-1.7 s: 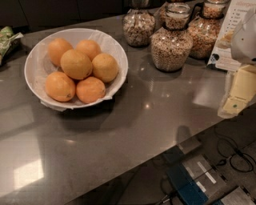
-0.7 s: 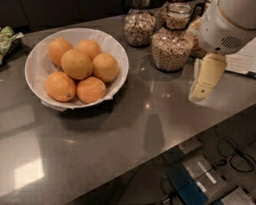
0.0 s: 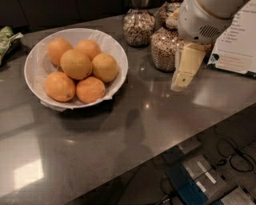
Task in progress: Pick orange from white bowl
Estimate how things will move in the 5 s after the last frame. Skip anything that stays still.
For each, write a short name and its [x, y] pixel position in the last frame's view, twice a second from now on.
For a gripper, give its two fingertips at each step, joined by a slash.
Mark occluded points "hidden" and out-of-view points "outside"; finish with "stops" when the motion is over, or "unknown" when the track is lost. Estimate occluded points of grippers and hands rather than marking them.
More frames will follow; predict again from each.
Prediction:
robot gripper: [176, 88]/[167, 23] [158, 84]/[150, 21] [141, 80]/[132, 19] [125, 78]/[115, 18] [112, 80]/[100, 19] [98, 82]/[84, 20] [94, 85]/[80, 24] [95, 86]/[81, 27] [92, 84]/[79, 27] [87, 81]/[75, 28] [83, 80]/[72, 32]

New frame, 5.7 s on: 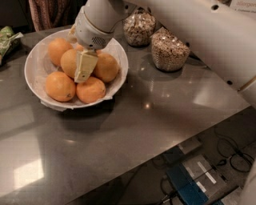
robot gripper: [78, 81]/[69, 39] [74, 86]/[63, 45] [74, 88]/[62, 46] [79, 87]/[70, 47] [89, 87]/[80, 43] [93, 90]/[84, 37] [96, 92]/[86, 34] [91, 88]/[83, 37] [87, 84]/[79, 40] [83, 83]/[75, 39] [80, 83]/[70, 40]

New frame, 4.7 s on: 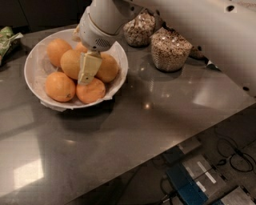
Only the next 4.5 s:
yellowish orange: [76, 64] [76, 64] [76, 64] [76, 64] [76, 64] [76, 64] [76, 64] [76, 63] [76, 63] [81, 55]
robot gripper: [82, 83]/[74, 38] [79, 84]/[70, 41] [78, 85]/[69, 42] [77, 85]/[69, 44] [77, 83]/[69, 46] [76, 81]/[69, 48] [76, 80]/[70, 49] [76, 80]/[70, 49] [76, 80]/[70, 48] [83, 74]/[75, 40]

